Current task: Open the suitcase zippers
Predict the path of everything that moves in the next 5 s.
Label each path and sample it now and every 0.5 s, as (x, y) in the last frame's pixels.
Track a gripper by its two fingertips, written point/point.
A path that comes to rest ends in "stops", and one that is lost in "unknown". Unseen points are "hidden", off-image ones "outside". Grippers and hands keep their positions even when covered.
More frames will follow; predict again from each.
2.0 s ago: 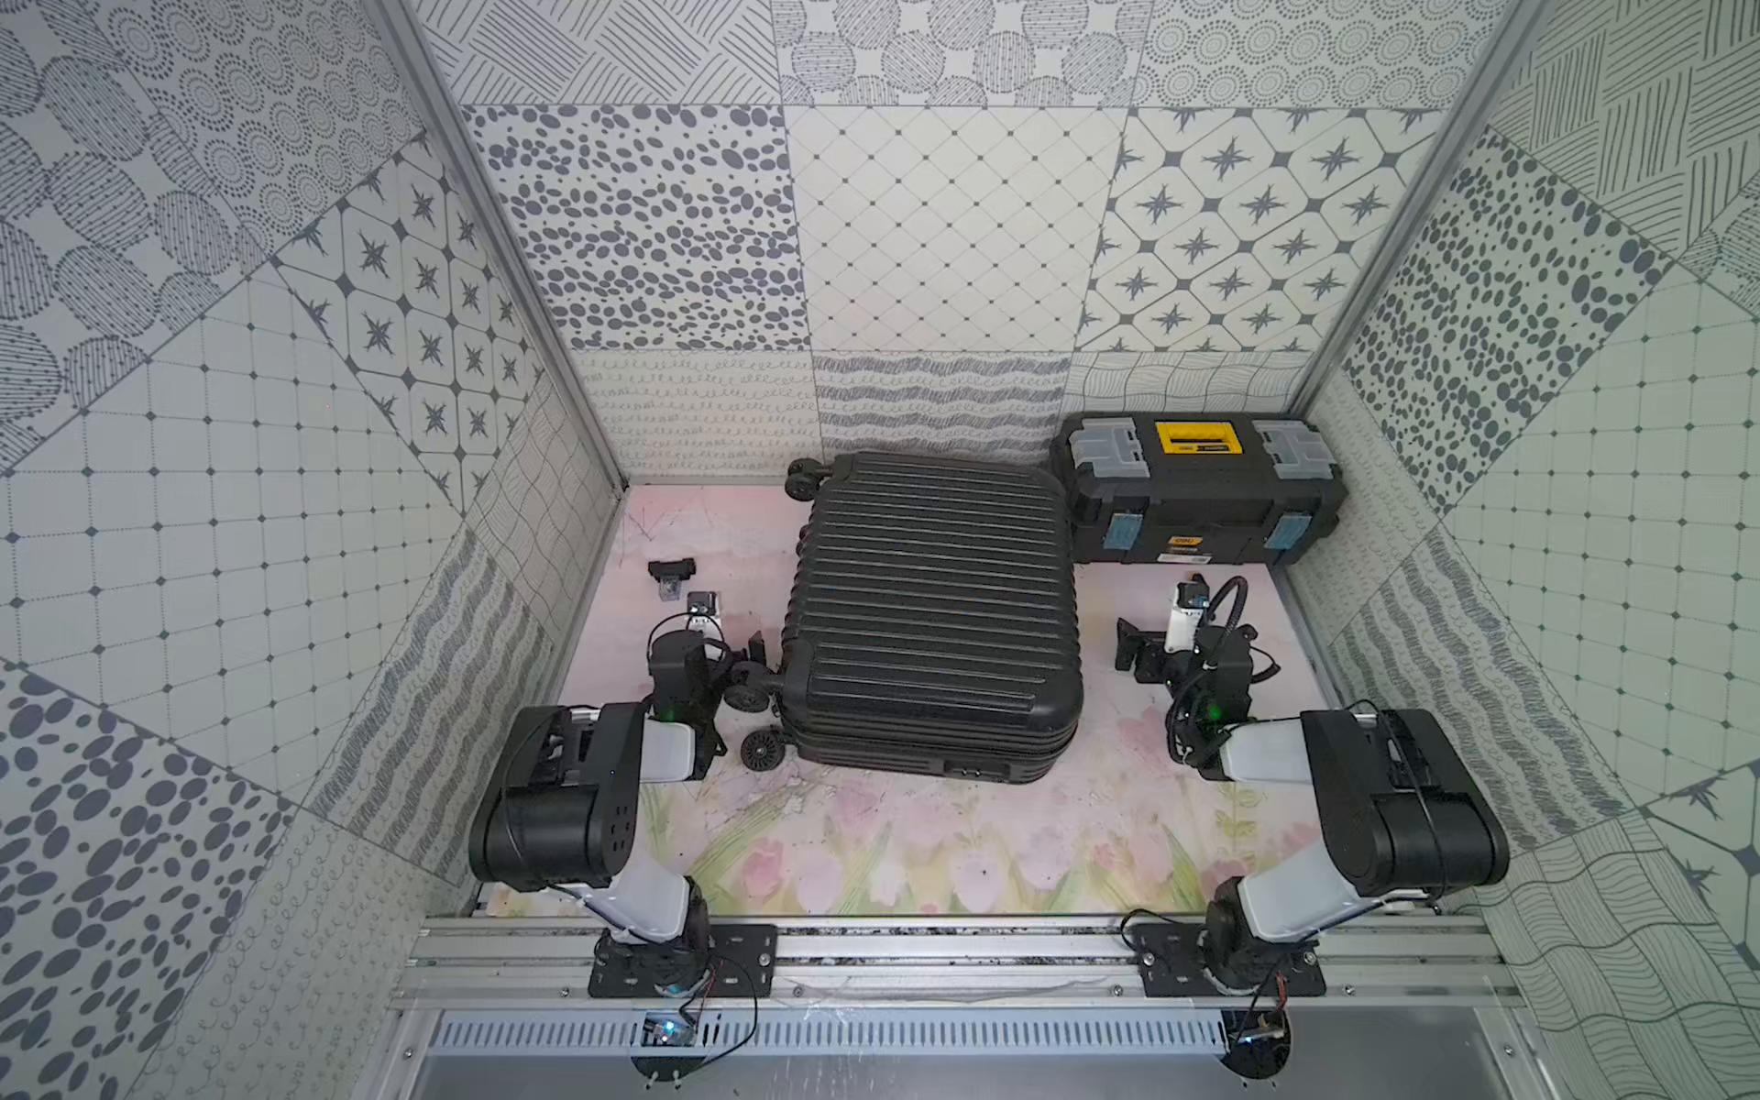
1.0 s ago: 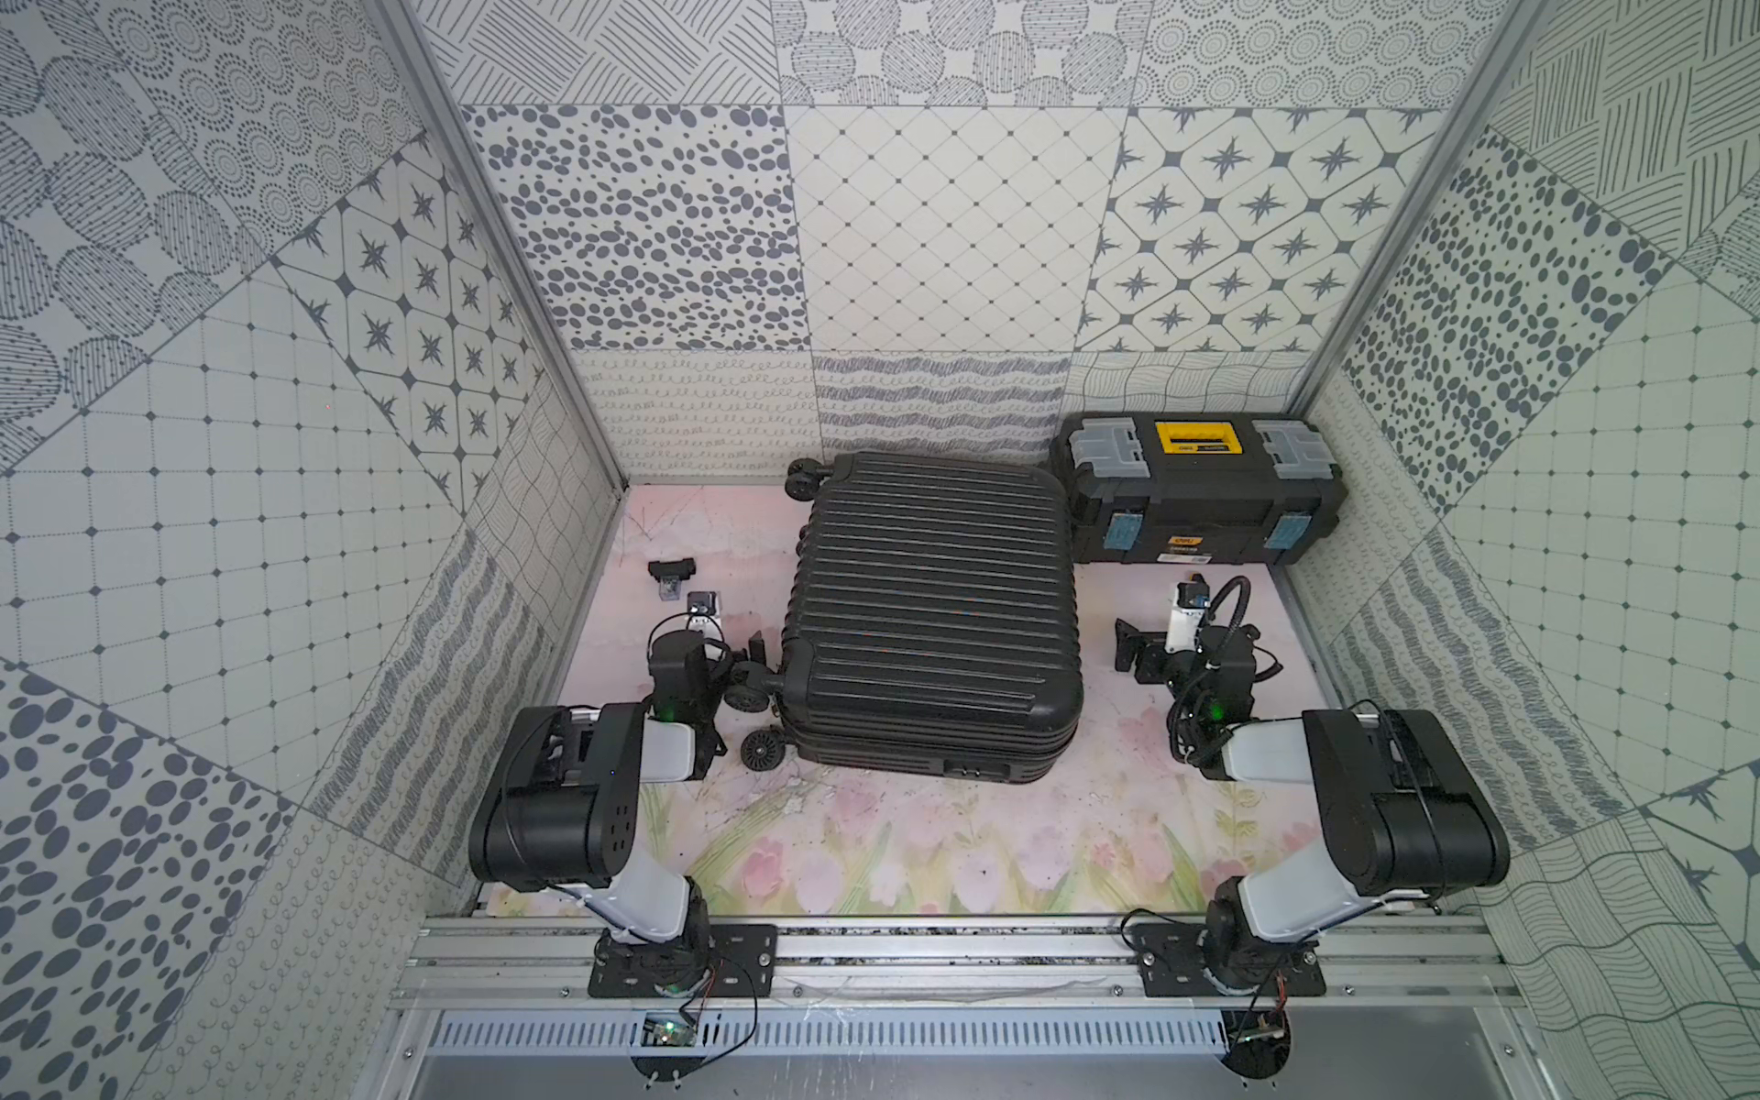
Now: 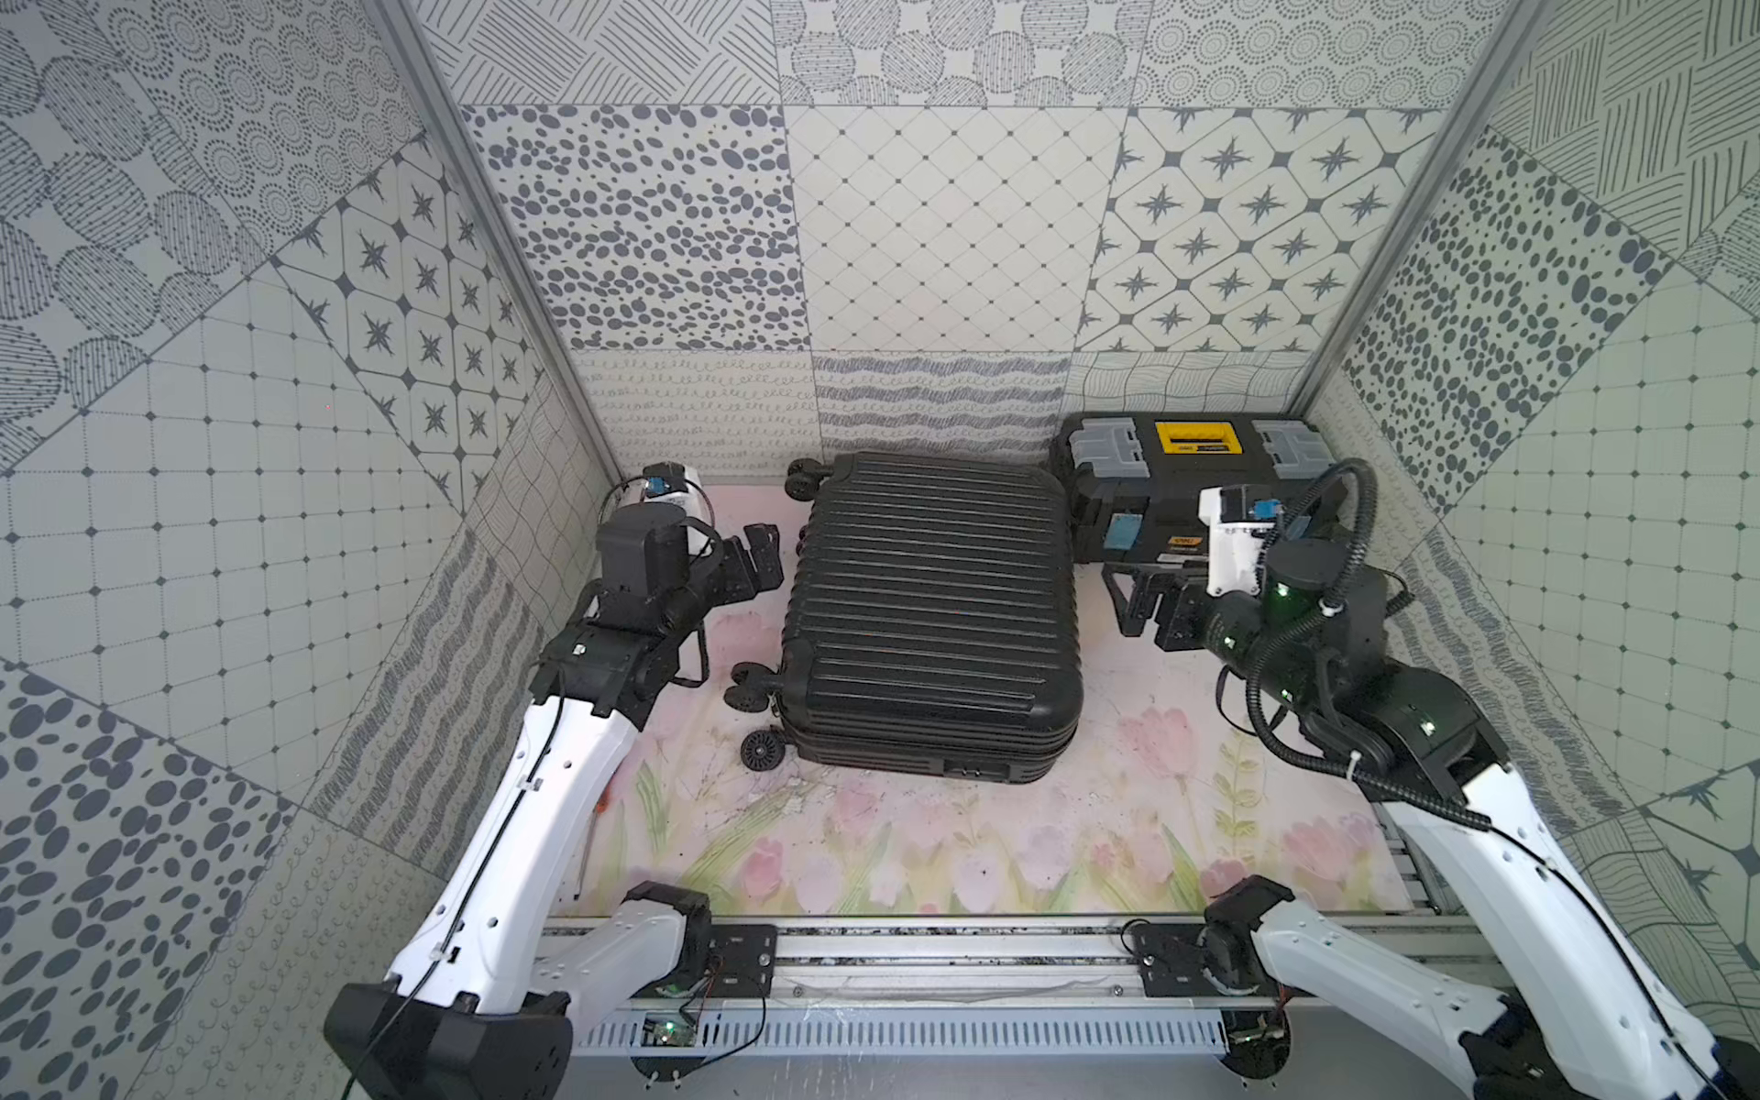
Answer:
black hard-shell suitcase: (927, 613) (927, 613) (921, 589) (921, 575) stops
robot's left gripper: (703, 546)/(776, 531) (769, 640)/(825, 621) (796, 628)/(839, 610) (821, 662)/(873, 668) (800, 699)/(834, 715) (850, 758)/(878, 782) (842, 712)/(868, 727) (844, 696)/(845, 697) (858, 702)/(859, 702) (874, 718)/(874, 718) (881, 729)/(881, 729)
robot's right gripper: (1099, 570)/(1173, 568) (1022, 712)/(1075, 722) (1026, 652)/(1073, 670) (1039, 580)/(1092, 592) (1073, 615)/(1118, 605) (1063, 608)/(1103, 589) (1062, 621)/(1100, 594) (1053, 636)/(1087, 608) (1027, 681)/(1060, 635) (1039, 555)/(1095, 537) (1059, 538)/(1108, 554)

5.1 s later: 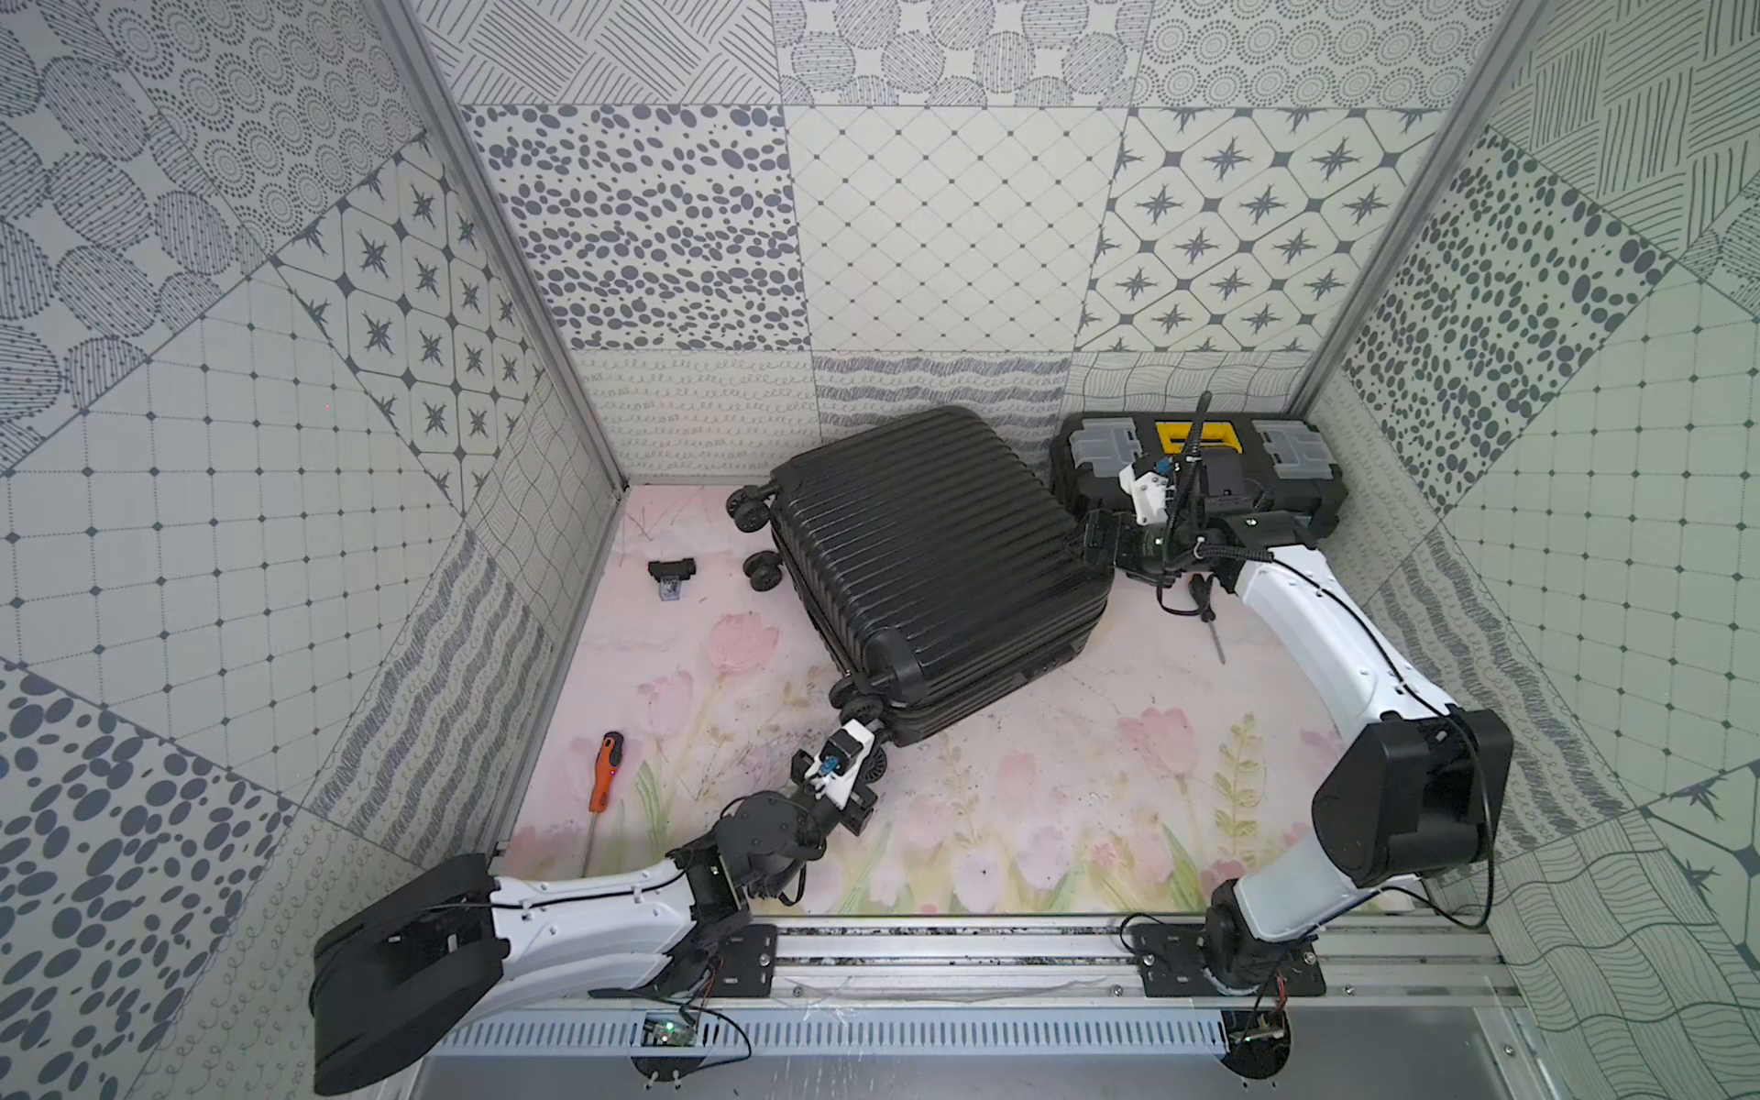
robot's left gripper: (882, 731)/(883, 732) (903, 768)/(903, 769) (858, 752)/(882, 770) (812, 735)/(842, 746) (831, 722)/(856, 733) (862, 713)/(866, 714) (858, 713)/(858, 714) (851, 706)/(873, 716) (781, 686)/(827, 689) (820, 680)/(850, 679) (908, 725)/(939, 745)
robot's right gripper: (1059, 546)/(1108, 562) (1058, 562)/(1103, 578) (1082, 588)/(1136, 602) (1078, 595)/(1132, 608) (1071, 597)/(1123, 610) (1065, 606)/(1117, 615) (1074, 617)/(1129, 623) (1102, 619)/(1163, 630) (1117, 602)/(1168, 627) (1131, 594)/(1180, 622) (1140, 605)/(1190, 631)

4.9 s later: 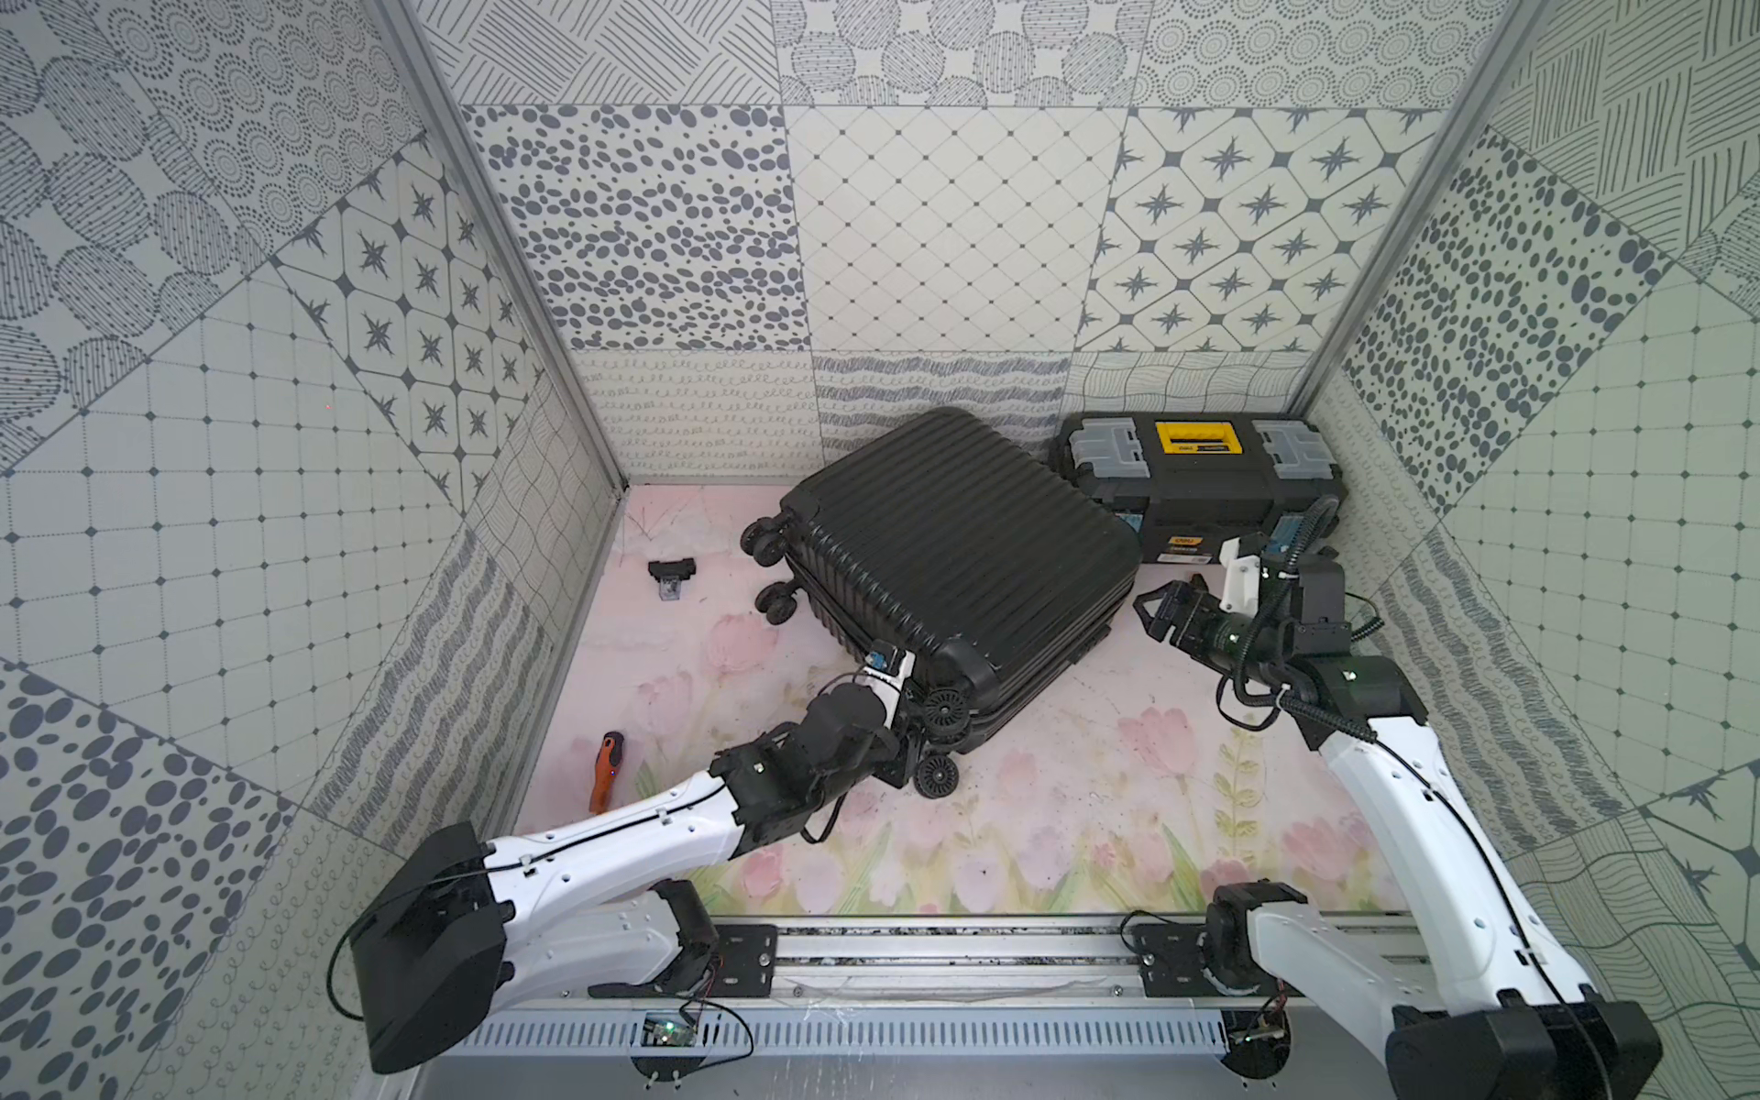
robot's left gripper: (903, 707)/(934, 721) (912, 749)/(937, 775) (914, 707)/(934, 721) (917, 708)/(934, 719) (936, 710)/(937, 711) (934, 715)/(934, 716) (943, 727)/(944, 727) (951, 730)/(952, 731) (952, 732)/(953, 733) (929, 710)/(944, 721) (937, 711)/(961, 729)
robot's right gripper: (1138, 601)/(1187, 628) (1135, 627)/(1185, 652) (1131, 626)/(1180, 650) (1125, 628)/(1174, 651) (1081, 644)/(1131, 655) (965, 697)/(1011, 685) (968, 714)/(981, 710) (915, 708)/(930, 703) (1011, 591)/(1055, 594) (1104, 498)/(1144, 522) (1100, 497)/(1142, 520)

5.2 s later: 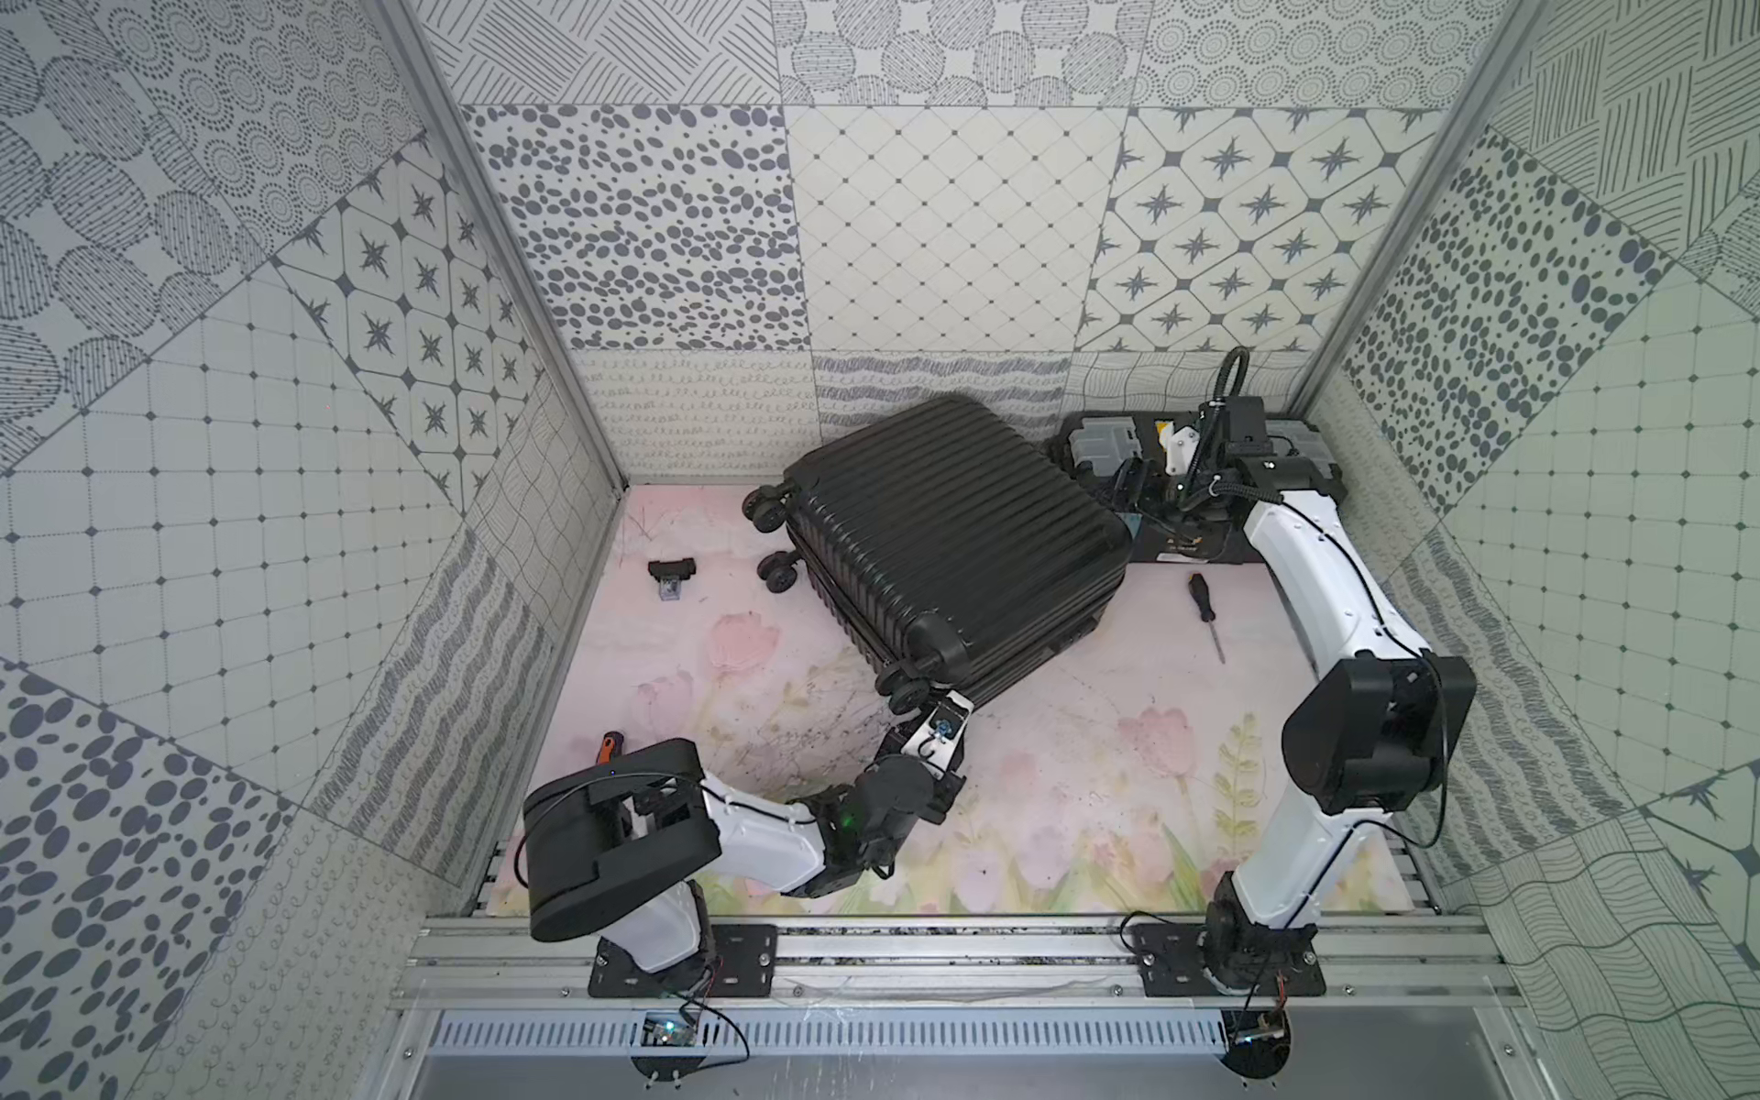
black hard-shell suitcase: (949, 555) (941, 553) (913, 570) (891, 583) (891, 583) (891, 581) (896, 577) (905, 572) stops
robot's left gripper: (946, 707)/(964, 719) (943, 707)/(944, 707) (933, 717)/(934, 717) (939, 683)/(959, 695) (774, 683)/(815, 683) (750, 702)/(789, 693) (754, 698)/(793, 688) (780, 699)/(825, 698) (868, 692)/(926, 720) (930, 686)/(977, 718) (942, 693)/(988, 727)
robot's right gripper: (1097, 494)/(1140, 517) (1074, 509)/(1114, 527) (1035, 540)/(1072, 549) (1053, 622)/(1100, 615) (897, 819)/(927, 766) (828, 770)/(864, 735) (855, 731)/(856, 730) (901, 727)/(902, 726) (962, 719)/(963, 719) (968, 732)/(980, 722) (959, 734)/(975, 721)

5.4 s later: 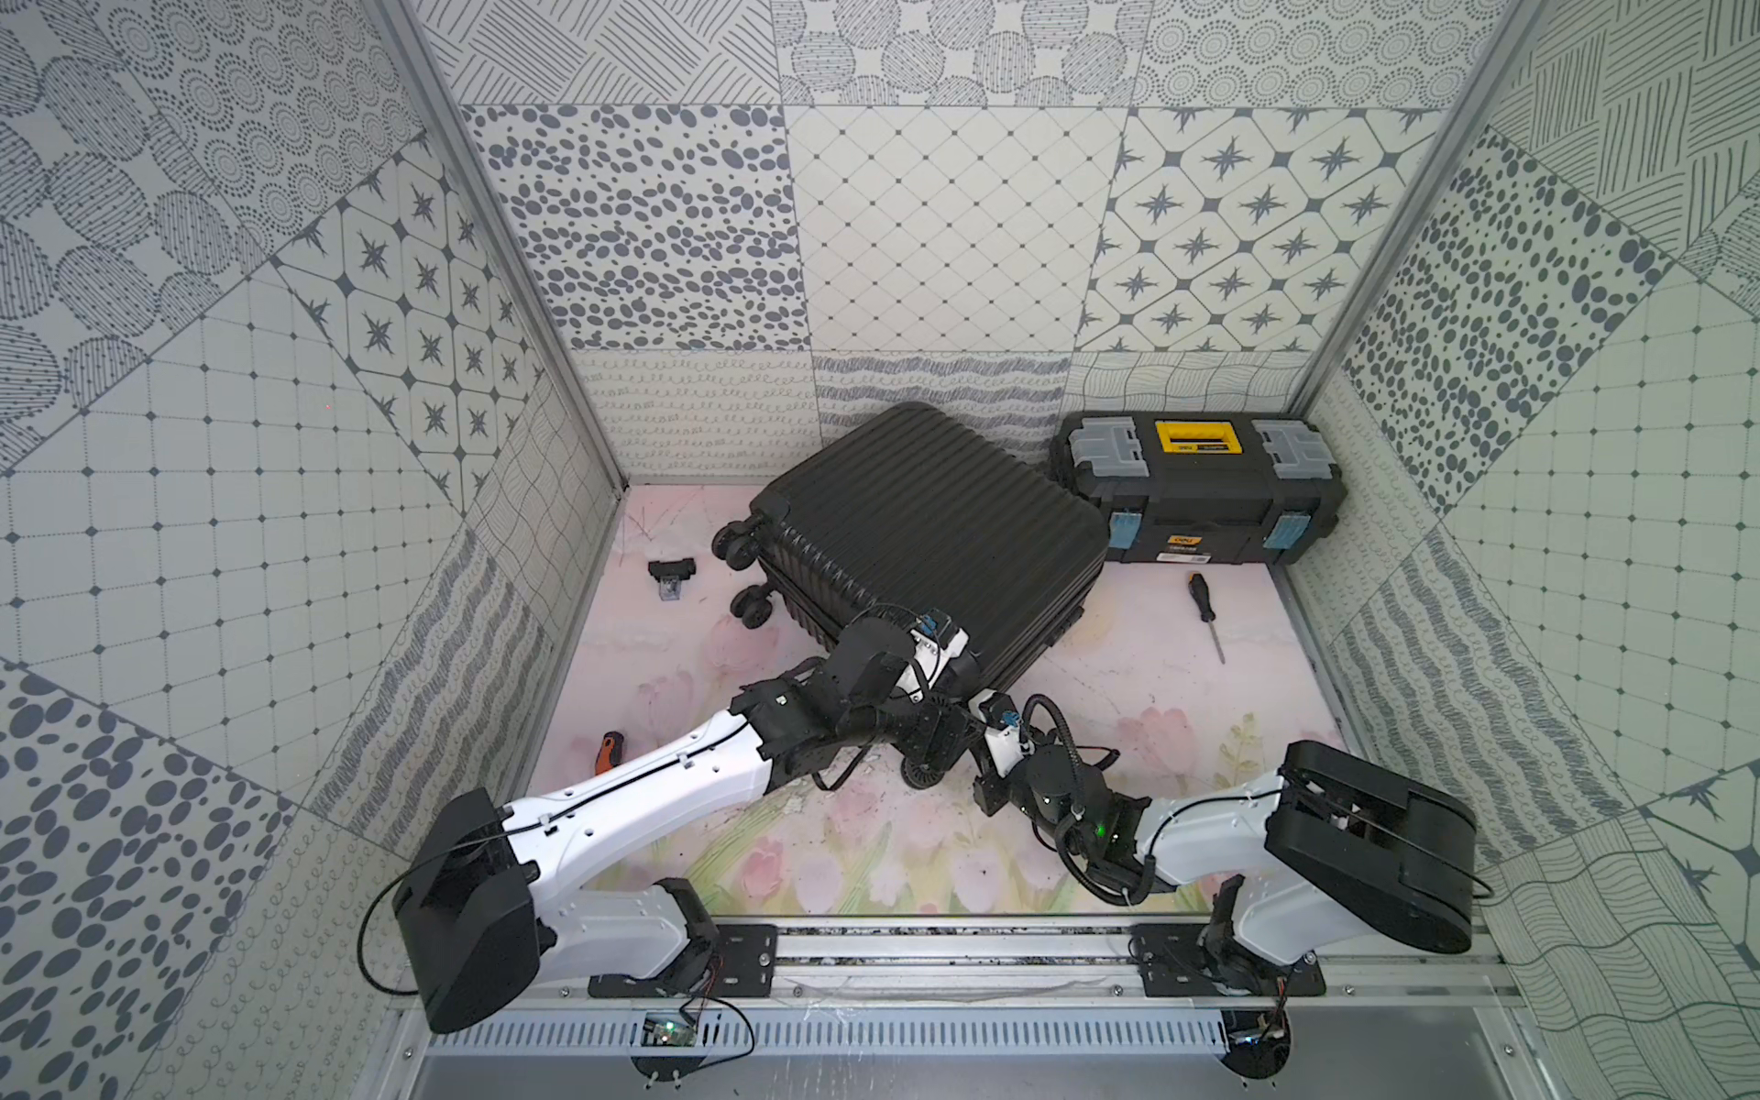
black hard-shell suitcase: (919, 569) (919, 569) (919, 569) (916, 571) (907, 584) (891, 608) stops
robot's left gripper: (937, 695)/(984, 729) (912, 693)/(962, 723) (908, 699)/(950, 722) (915, 706)/(941, 722) (890, 721)/(915, 739) (856, 757)/(880, 776) (843, 763)/(869, 783) (843, 763)/(869, 782) (839, 762)/(865, 781) (839, 763)/(865, 782) (798, 731)/(846, 746)
robot's right gripper: (958, 732)/(959, 731) (969, 734)/(970, 733) (983, 726)/(984, 725) (1004, 710)/(1004, 710) (1062, 669)/(1063, 669) (1096, 605)/(1097, 605) (1039, 664)/(1066, 650) (1028, 701)/(1055, 686) (1026, 679)/(1046, 669) (1026, 673)/(1036, 668) (1040, 675)/(1041, 674)

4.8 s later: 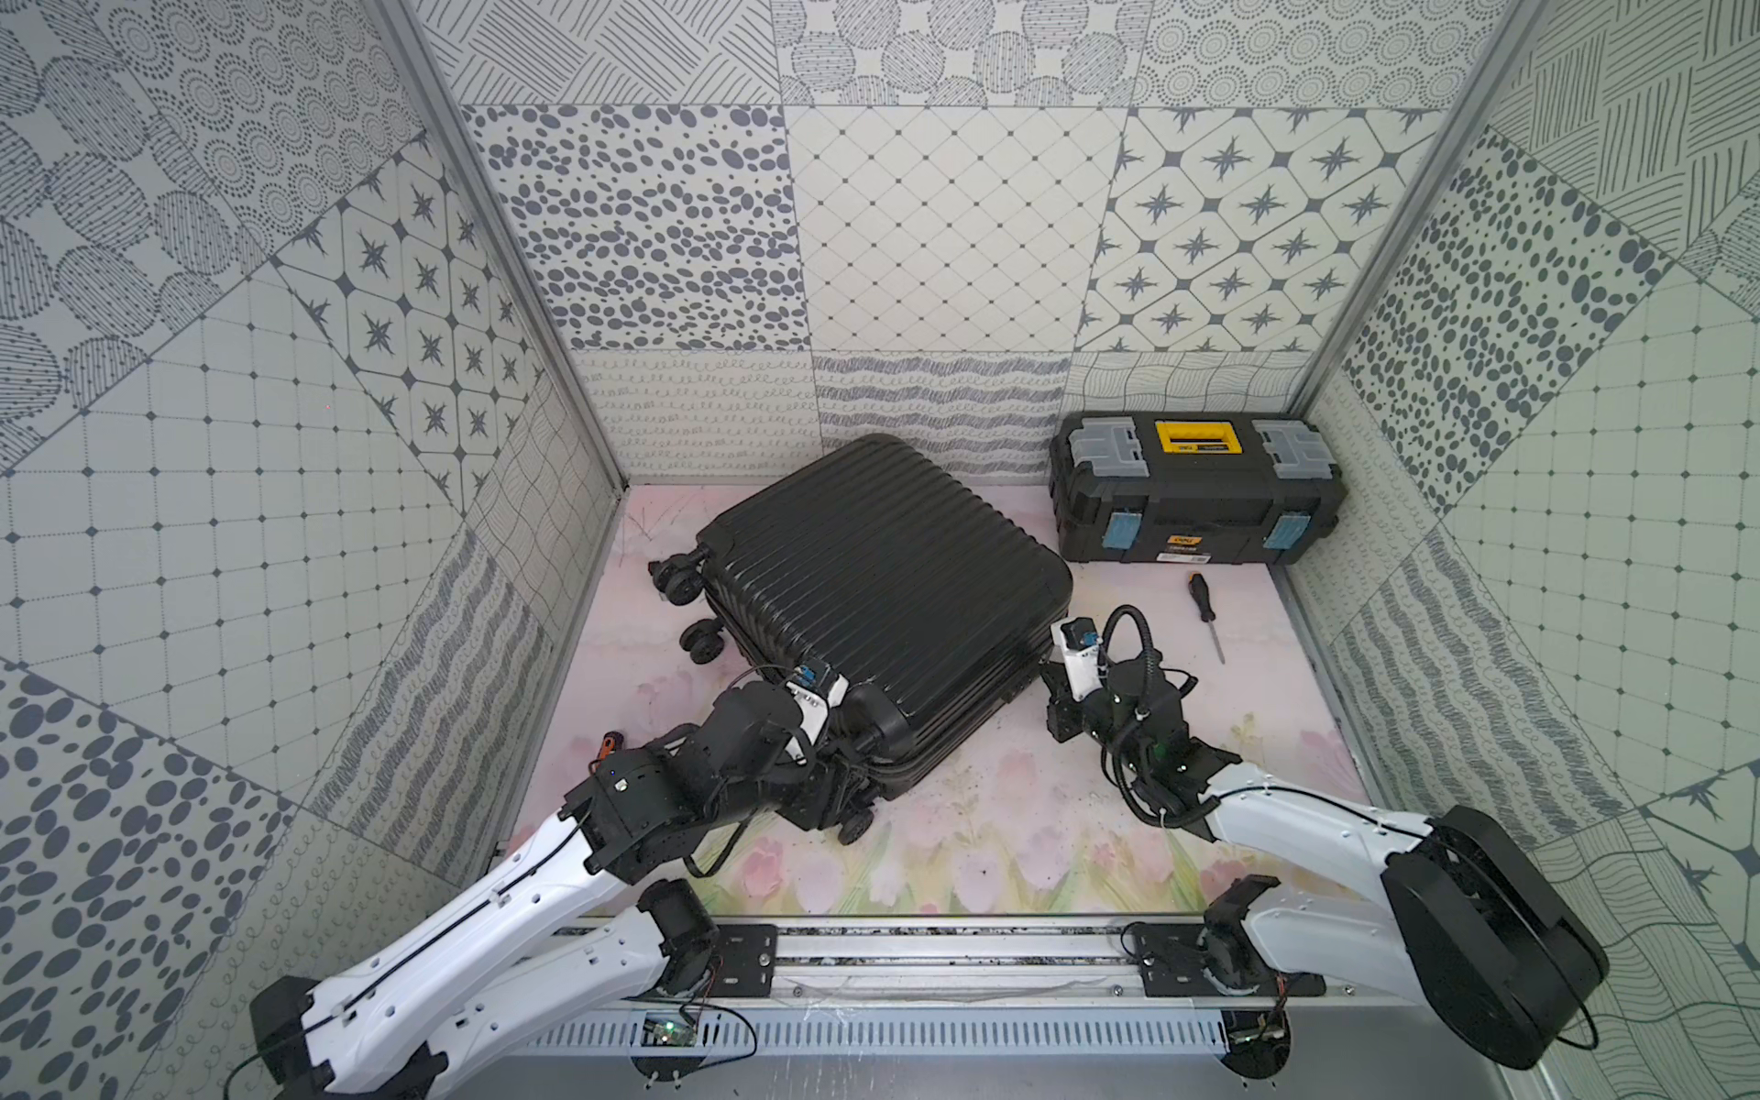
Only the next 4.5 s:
black hard-shell suitcase: (877, 611) (898, 617) (898, 625) (908, 627) (920, 619) stops
robot's left gripper: (818, 748)/(862, 772) (729, 693)/(782, 677) (758, 586)/(808, 577) (912, 650)/(964, 655) (924, 644)/(973, 648) (831, 688)/(901, 674) (757, 796)/(802, 726) (781, 779)/(804, 707) (785, 729)/(788, 692) (779, 725)/(779, 689)
robot's right gripper: (1042, 666)/(1043, 665) (1029, 715)/(1031, 714) (969, 762)/(970, 761) (973, 760)/(975, 759) (1027, 733)/(1028, 733) (1020, 735)/(1021, 734) (1010, 729)/(1011, 728) (998, 732)/(1000, 731) (997, 733)/(998, 732) (1051, 710)/(1053, 710)

